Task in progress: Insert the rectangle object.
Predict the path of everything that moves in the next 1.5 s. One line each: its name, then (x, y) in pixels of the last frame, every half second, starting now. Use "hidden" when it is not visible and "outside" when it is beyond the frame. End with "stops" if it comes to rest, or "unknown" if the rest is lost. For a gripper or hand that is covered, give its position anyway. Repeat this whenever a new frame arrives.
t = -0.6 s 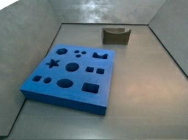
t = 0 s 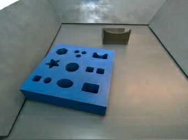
light blue rectangular block: (90, 0) (94, 3) (93, 30) (93, 58)

